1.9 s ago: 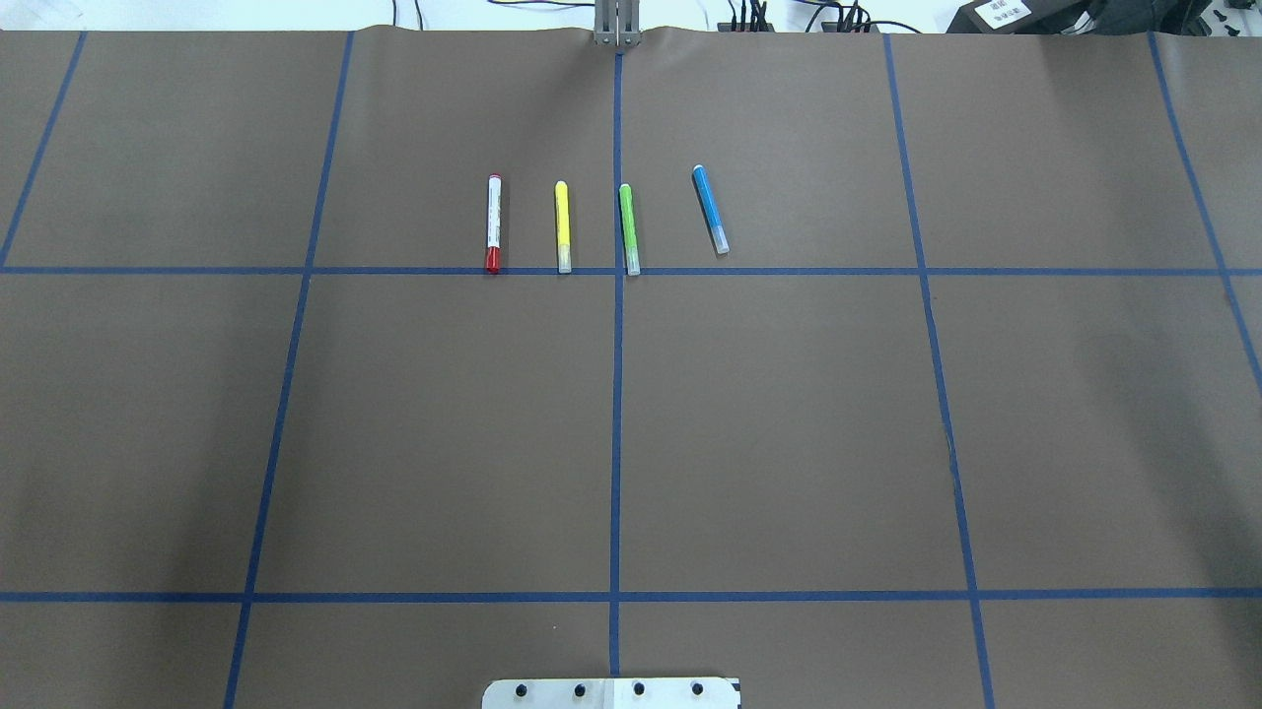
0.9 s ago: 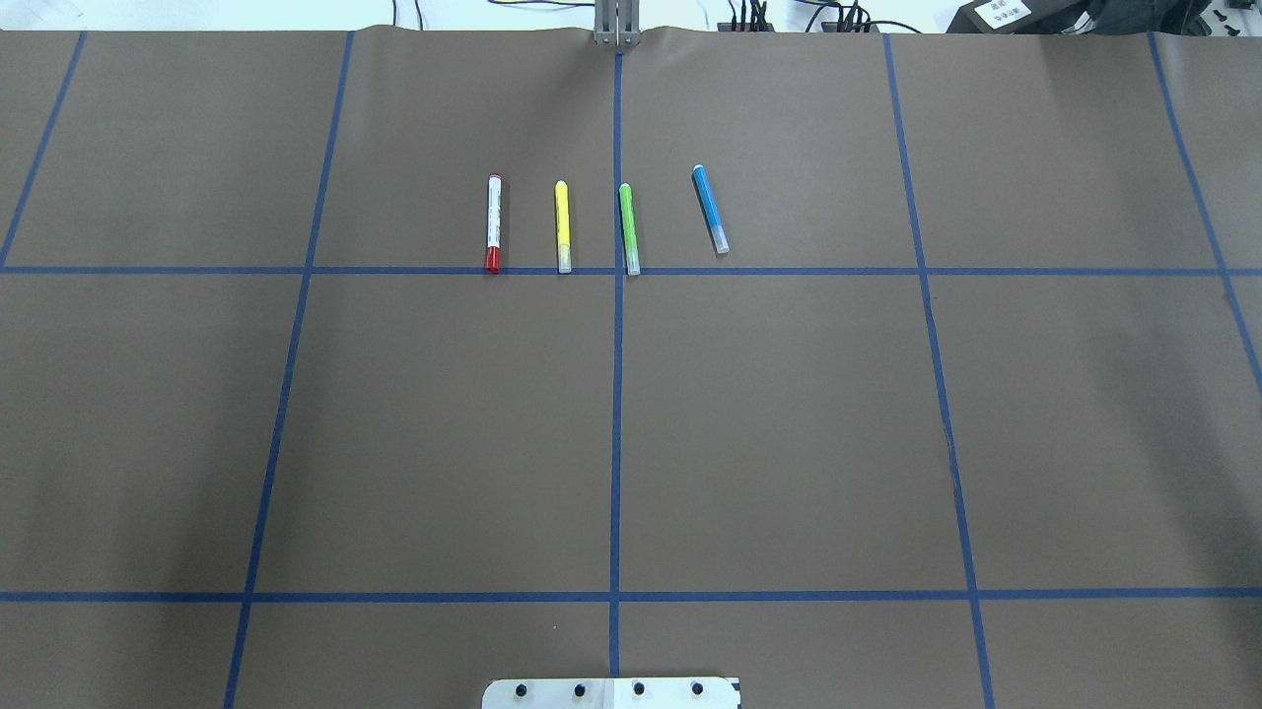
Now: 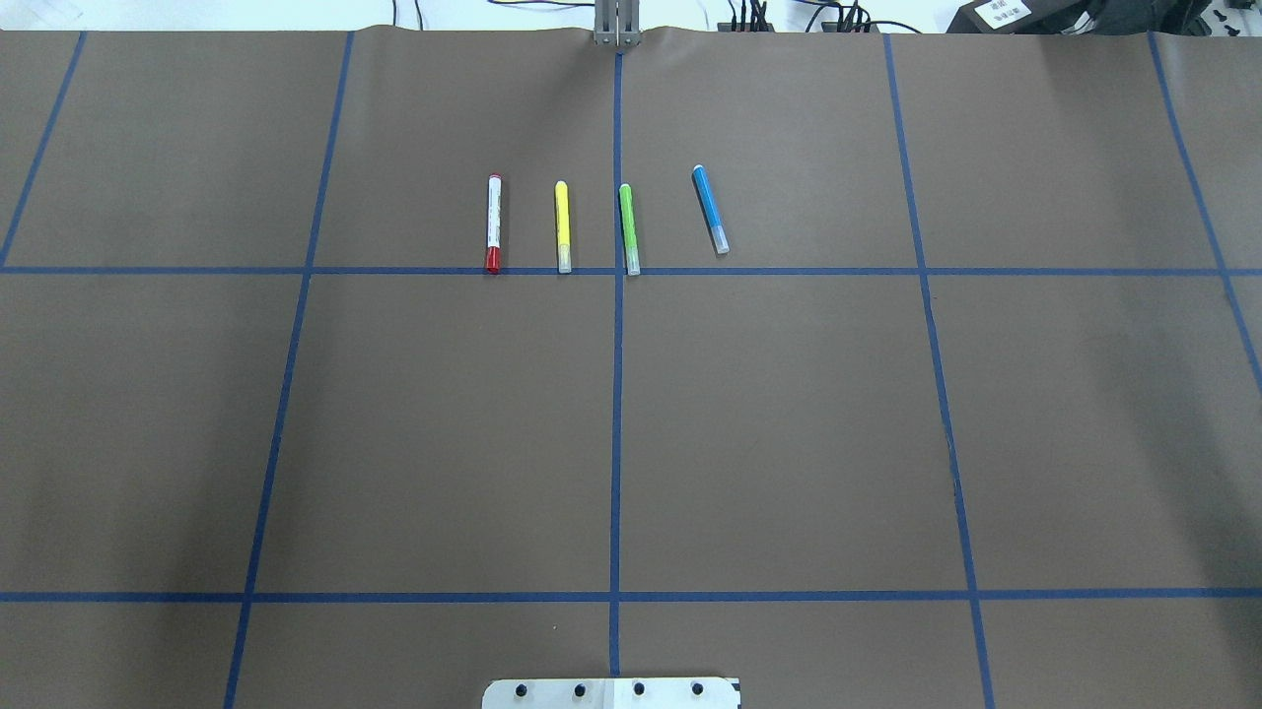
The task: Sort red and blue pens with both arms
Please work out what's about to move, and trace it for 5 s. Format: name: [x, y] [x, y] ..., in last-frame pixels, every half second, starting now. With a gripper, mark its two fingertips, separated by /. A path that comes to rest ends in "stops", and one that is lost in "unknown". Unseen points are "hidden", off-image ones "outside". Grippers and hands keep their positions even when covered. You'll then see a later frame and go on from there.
robot's left gripper: outside outside outside outside outside outside/[49, 278] outside/[64, 289] stops
robot's right gripper: outside outside outside [1045, 256]/[1120, 249] [839, 252]/[907, 249] [744, 214]/[806, 210] [693, 182]/[748, 181] [674, 189]/[722, 186] [691, 207]/[734, 204] [694, 214]/[730, 211] [694, 221]/[727, 218]

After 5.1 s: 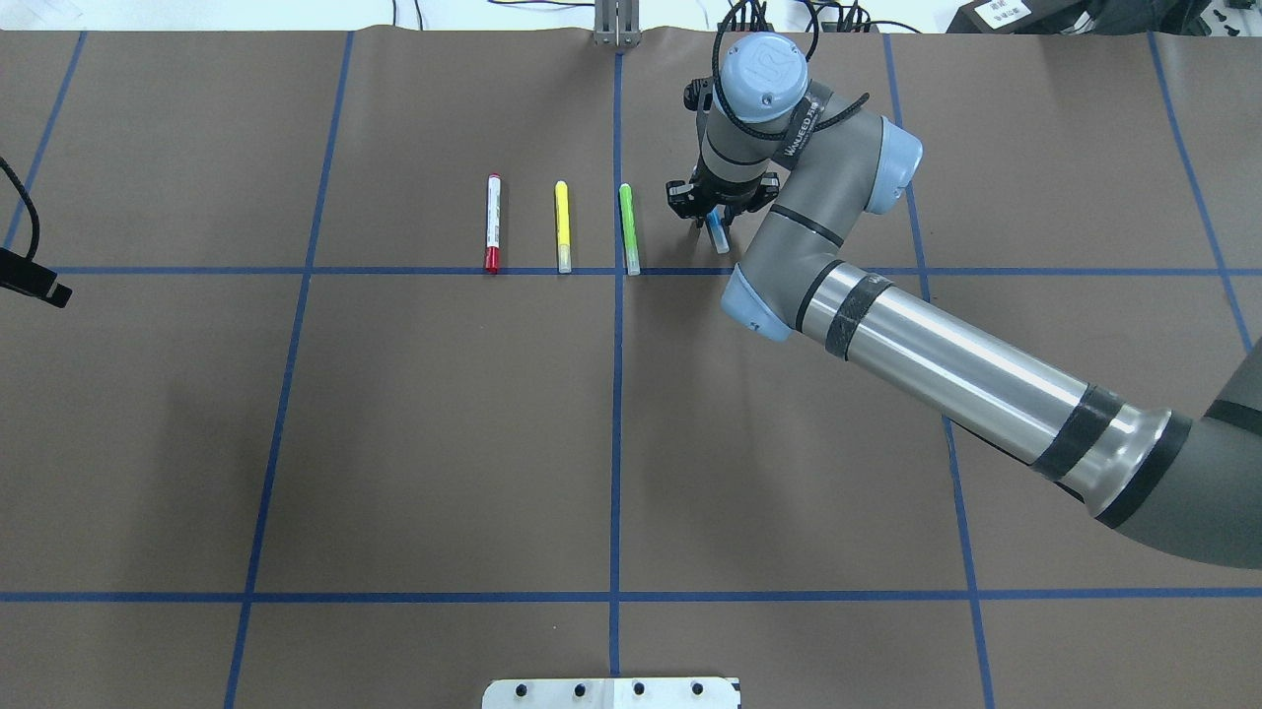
blue pen: [710, 211] [716, 207] [740, 193] [862, 206] [956, 217] hidden hidden hidden hidden hidden hidden
robot's left gripper: outside/[63, 297] outside/[62, 298] outside/[62, 297] [3, 270]/[71, 287] [11, 262]/[81, 276] [14, 257]/[84, 270] [16, 251]/[87, 265] stops
robot's right gripper: [697, 222]/[725, 219] [708, 222]/[720, 221] [722, 197]/[734, 196] [823, 196]/[836, 196] [978, 242]/[992, 241] [1086, 297]/[1101, 295] [1234, 358]/[1249, 357] outside outside outside outside

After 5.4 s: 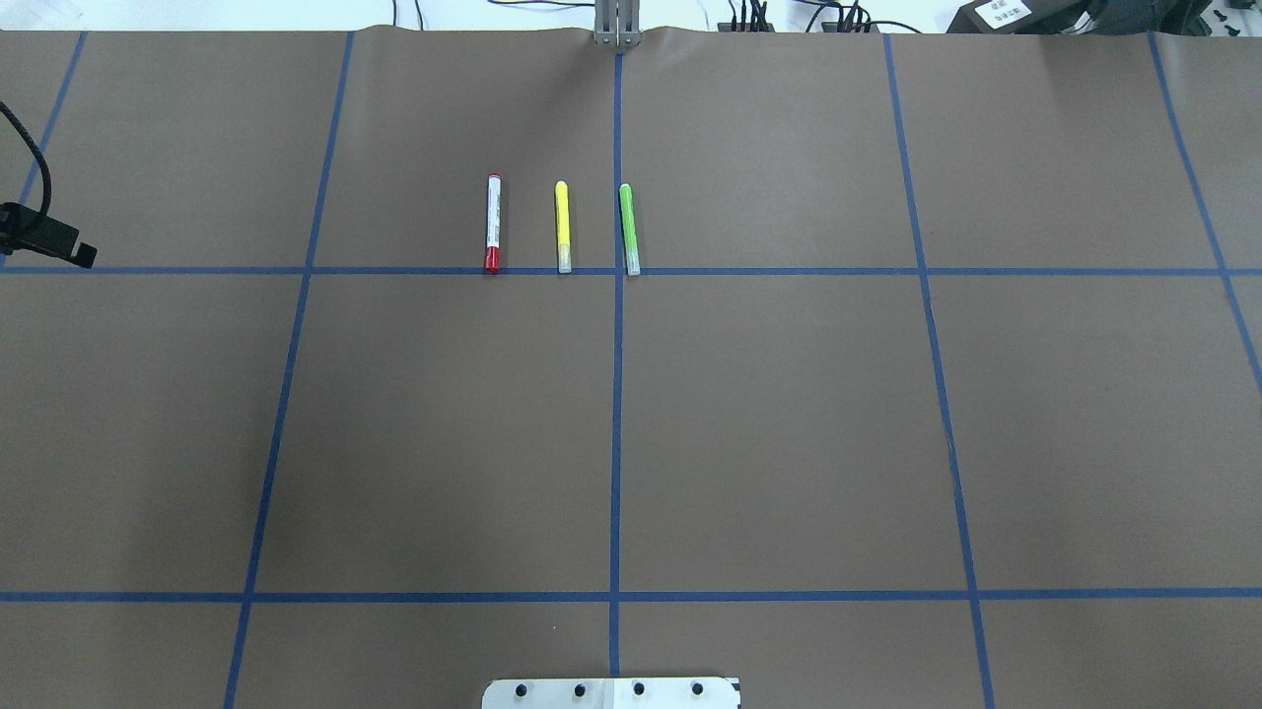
robot's left gripper: [17, 245]/[89, 258] [17, 244]/[89, 258] [18, 243]/[90, 256] [18, 243]/[91, 255] [18, 242]/[91, 254] [18, 242]/[91, 253] [19, 243]/[92, 254] [22, 245]/[95, 256] [91, 238]/[164, 246] [231, 217]/[304, 220] [345, 212]/[415, 209]

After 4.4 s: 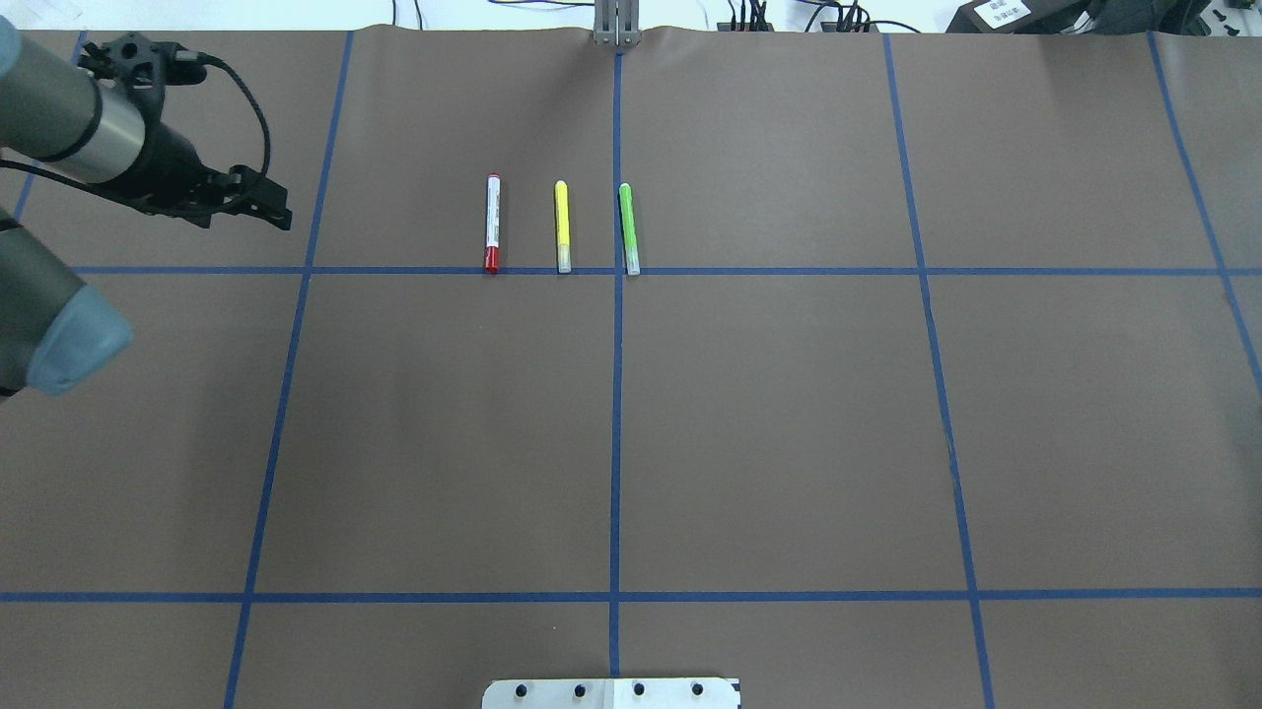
white pen with red cap: [493, 225] [493, 225] [493, 225] [493, 225] [493, 225] [492, 225] [491, 225] [476, 221] [457, 216] [371, 225] [156, 260]
robot's left gripper: [215, 220]/[288, 223] [334, 211]/[405, 209] [419, 216]/[484, 213] [453, 220]/[507, 218] [456, 217]/[503, 220] [463, 225]/[506, 230] [472, 229]/[503, 232] [483, 231]/[493, 232] [482, 211]/[492, 211] [374, 233]/[385, 233] [153, 267]/[166, 267]
robot's right gripper: outside outside outside outside outside outside outside outside [1259, 188]/outside [1235, 171]/outside [1199, 176]/outside

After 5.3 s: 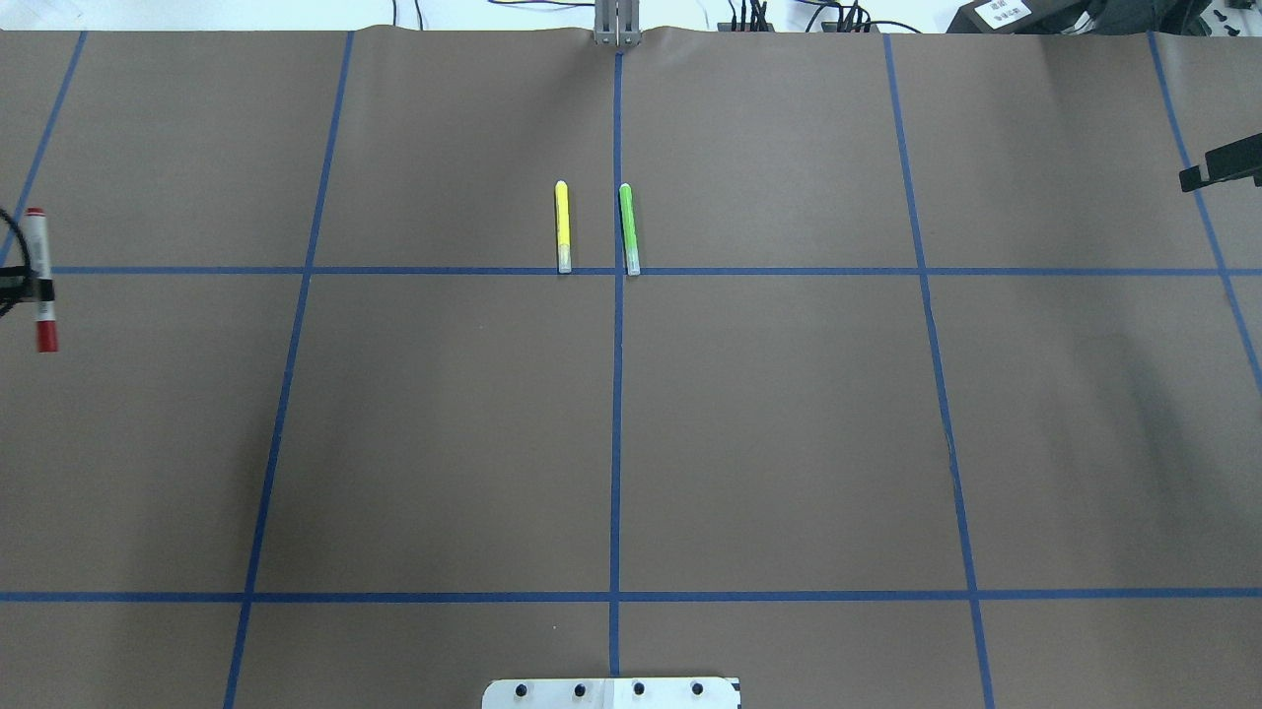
robot's left gripper: [31, 290]/[45, 289] outside outside outside outside outside outside outside outside outside outside
robot's right gripper: [1182, 182]/[1249, 177] [1162, 177]/[1227, 172] [1154, 166]/[1219, 162] [1151, 163]/[1216, 159] [1142, 169]/[1207, 166] [1137, 175]/[1203, 172] [1133, 179]/[1199, 175] [1132, 180]/[1198, 176] stops

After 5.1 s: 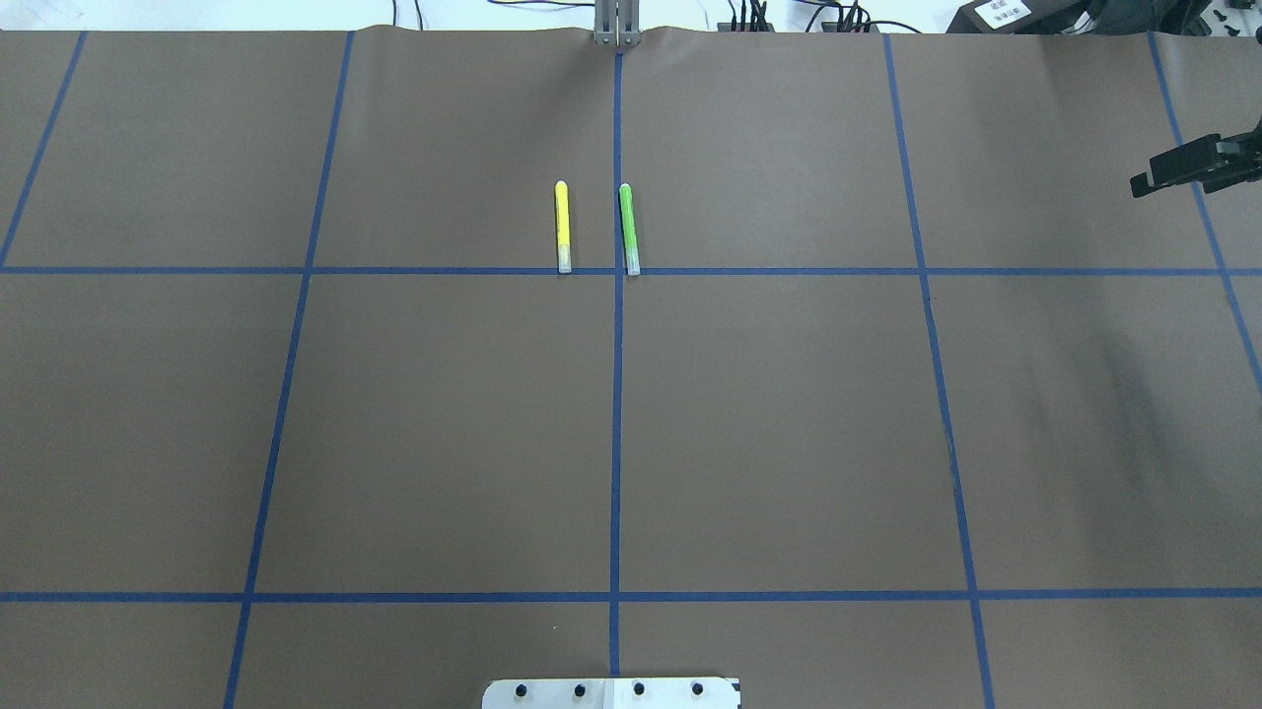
robot's left gripper: outside outside outside outside outside outside [2, 220]/[66, 223] [2, 216]/[67, 228] outside outside outside
robot's right gripper: [1133, 189]/[1199, 185] [1134, 189]/[1199, 186] [1133, 186]/[1198, 182] [1133, 184]/[1199, 179] [1139, 187]/[1206, 182] [1137, 187]/[1205, 183] [1128, 198]/[1197, 194] [1154, 215]/[1224, 205] [1198, 250]/outside [1208, 266]/outside [1213, 268]/outside

